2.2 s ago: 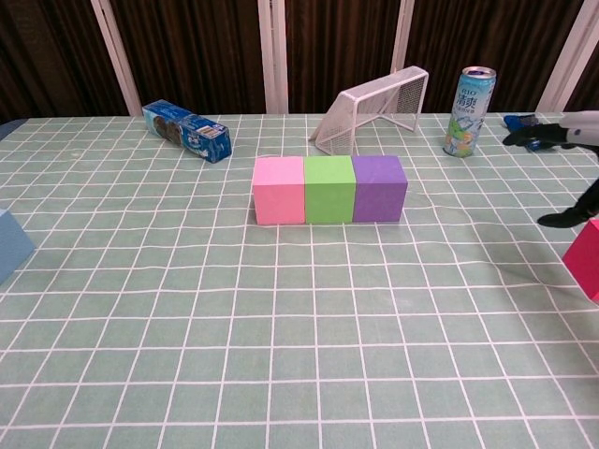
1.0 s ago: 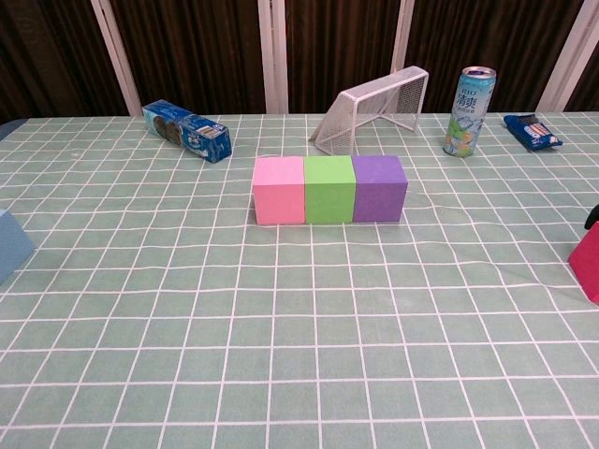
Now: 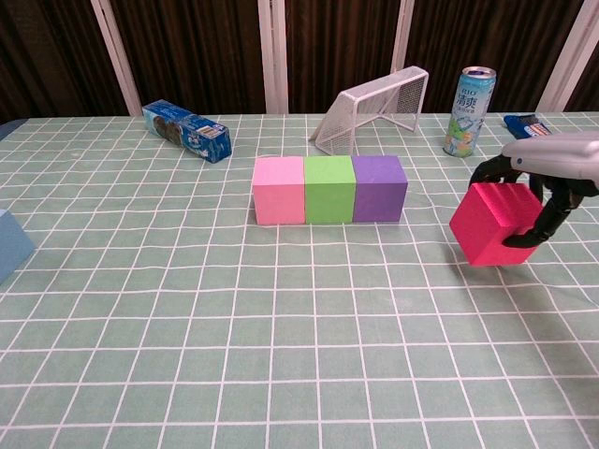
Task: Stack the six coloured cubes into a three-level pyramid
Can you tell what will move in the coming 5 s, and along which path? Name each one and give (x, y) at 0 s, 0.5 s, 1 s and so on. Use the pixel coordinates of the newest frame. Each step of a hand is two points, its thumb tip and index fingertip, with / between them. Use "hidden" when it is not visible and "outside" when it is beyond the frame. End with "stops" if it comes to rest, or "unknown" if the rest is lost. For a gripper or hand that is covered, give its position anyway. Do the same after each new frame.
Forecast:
red cube: (497, 224) (449, 244) (433, 239) (418, 245) (419, 246) (419, 248) (417, 234) (422, 176) (395, 125) (353, 119) (342, 130)
right robot hand: (505, 242)/(471, 187) (453, 263)/(424, 206) (432, 254)/(406, 201) (434, 257)/(402, 190) (435, 257)/(404, 192) (440, 255)/(415, 210) (440, 241)/(414, 195) (444, 179)/(420, 135) (413, 121)/(396, 84) (366, 112)/(357, 79) (355, 124)/(347, 91)

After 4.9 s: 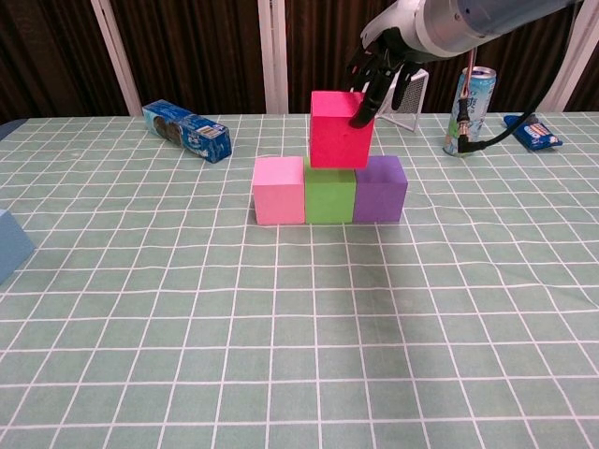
red cube: (341, 129) (348, 133) (351, 142) (357, 142) (358, 146) (357, 144) (361, 143) stops
right robot hand: (354, 123)/(345, 90) (362, 128)/(352, 96) (366, 138)/(354, 107) (370, 138)/(359, 107) (372, 141)/(360, 111) (371, 139)/(360, 109) (374, 138)/(363, 108) (377, 141)/(367, 110) (380, 147)/(365, 103) (382, 149)/(366, 103) (407, 140)/(388, 88)

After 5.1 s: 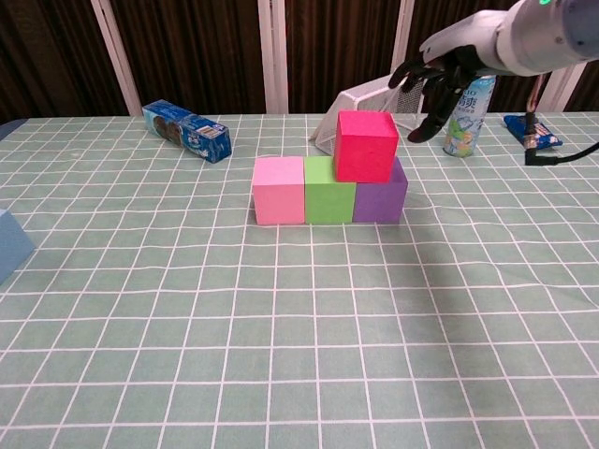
light blue cube: (0, 249) (0, 249) (0, 249) (0, 249) (0, 249) (0, 249) (4, 230) (71, 183) (126, 179) (146, 195) (149, 199)
left robot hand: outside outside outside outside outside (0, 267)/(0, 213) (0, 245)/(2, 190) (64, 196)/(72, 145) (121, 189)/(127, 144) (128, 200)/(140, 156) (118, 203)/(142, 157)
right robot hand: (411, 138)/(391, 86) (562, 146)/(539, 71) outside outside outside outside outside outside outside outside outside

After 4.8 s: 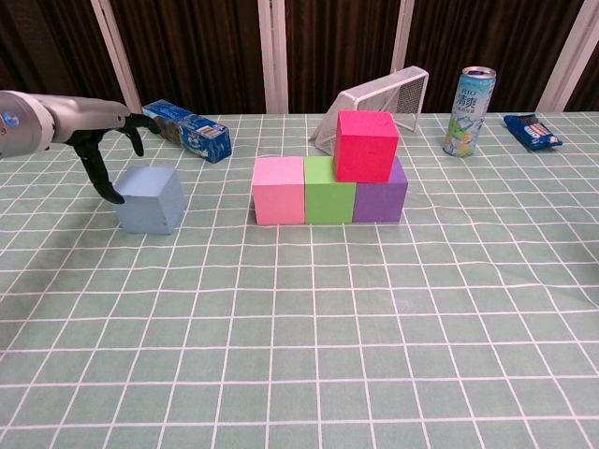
light blue cube: (149, 199) (149, 199) (146, 202) (150, 196) (157, 146) (196, 132) (235, 132) (255, 133) (279, 135) (296, 137) (303, 140)
left robot hand: (121, 201)/(141, 154) (111, 208)/(143, 164) (121, 214)/(146, 171) (128, 208)/(146, 163) (134, 158)/(150, 109) (176, 142)/(190, 94) (218, 141)/(229, 94) (239, 142)/(248, 95) (264, 143)/(271, 99) (281, 145)/(289, 102) (287, 148)/(295, 105)

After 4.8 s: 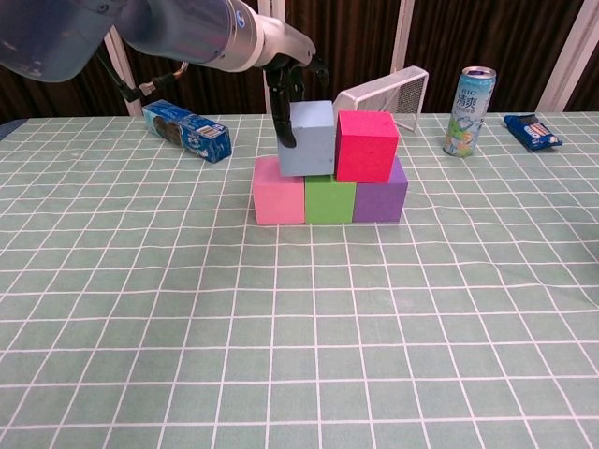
left robot hand: (290, 146)/(299, 103) (283, 151)/(290, 109) (289, 151)/(295, 110) (294, 152)/(301, 111) (294, 154)/(302, 113) (295, 154)/(303, 113) (296, 152)/(303, 112) (287, 161)/(308, 104) (266, 145)/(286, 84) (163, 129)/(182, 46) (59, 147)/(76, 44)

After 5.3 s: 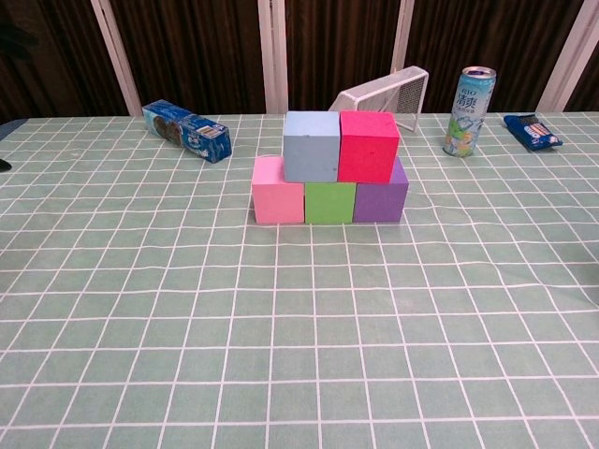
green cube: hidden hidden hidden hidden hidden (597, 77) (463, 44) (397, 43) (384, 67) (370, 83) (356, 85)
right robot hand: outside outside outside outside outside outside (392, 26)/(379, 0) (379, 44)/(369, 4) (363, 70)/(356, 24) (349, 85)/(344, 41) (336, 88)/(330, 43)

